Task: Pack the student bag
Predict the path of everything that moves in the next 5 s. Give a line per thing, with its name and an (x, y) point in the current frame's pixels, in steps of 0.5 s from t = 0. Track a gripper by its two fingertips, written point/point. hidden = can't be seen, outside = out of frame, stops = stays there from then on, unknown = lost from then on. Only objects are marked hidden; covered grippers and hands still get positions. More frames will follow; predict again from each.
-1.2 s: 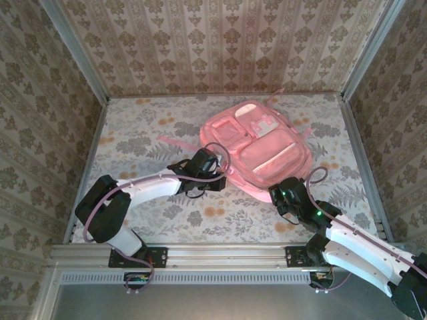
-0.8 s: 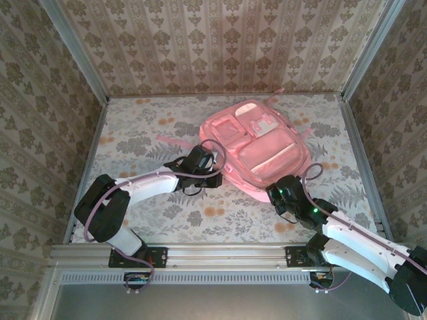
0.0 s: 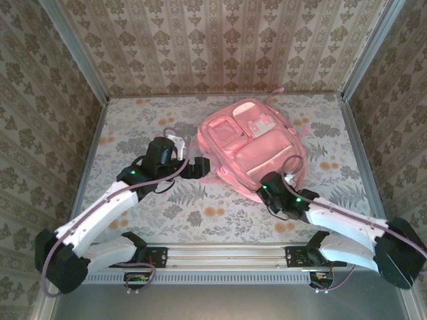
pink backpack: (252, 148) (240, 154) (237, 157) (231, 158) (224, 159) stops
robot's left gripper: (187, 161)/(208, 163) (159, 159)/(183, 162) (155, 157)/(180, 160) (146, 156)/(172, 160) (137, 152)/(164, 155) (116, 162)/(141, 159) (123, 165)/(146, 162) (125, 150)/(148, 148) stops
robot's right gripper: (261, 192)/(261, 192) (219, 196)/(220, 197) (217, 175)/(238, 179) (279, 162)/(297, 173) (272, 165)/(293, 173) (281, 156)/(306, 153) (288, 155)/(311, 155) (287, 144)/(310, 145) stops

